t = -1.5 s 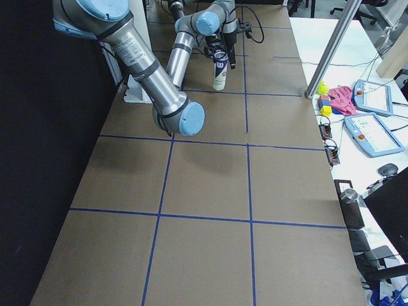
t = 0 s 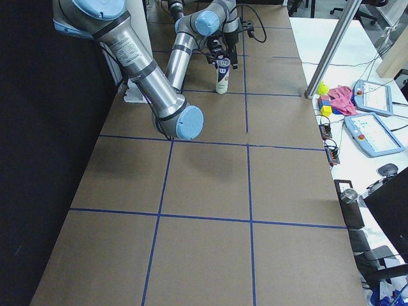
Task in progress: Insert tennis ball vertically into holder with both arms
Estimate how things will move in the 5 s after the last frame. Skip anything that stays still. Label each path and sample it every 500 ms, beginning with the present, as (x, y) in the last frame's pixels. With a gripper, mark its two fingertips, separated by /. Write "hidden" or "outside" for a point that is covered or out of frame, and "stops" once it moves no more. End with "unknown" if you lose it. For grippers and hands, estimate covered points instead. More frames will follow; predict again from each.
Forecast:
robot's left gripper: (233, 64)/(219, 68) (232, 59)/(218, 63) (233, 51)/(219, 55) (237, 48)/(224, 53) (248, 38)/(235, 46) (261, 21)/(249, 29) outside/(255, 7) outside outside/(232, 1) stops
robot's right gripper: (233, 58)/(235, 69) (233, 58)/(235, 69) (236, 63)/(240, 74) (244, 85)/(253, 97) (244, 115)/(256, 129) (235, 149)/(248, 166) (216, 176)/(226, 197) (209, 191)/(215, 214) (210, 203)/(218, 226) (210, 208)/(217, 231) (210, 209)/(219, 231)

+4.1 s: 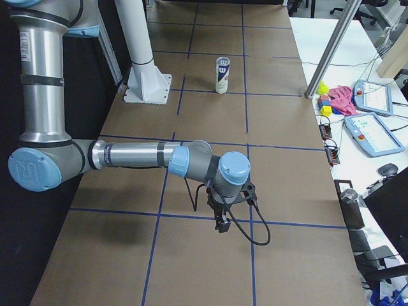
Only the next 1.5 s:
robot's right gripper: (210, 204)/(218, 227) (210, 208)/(217, 230) (211, 210)/(220, 232) (213, 214)/(222, 237)

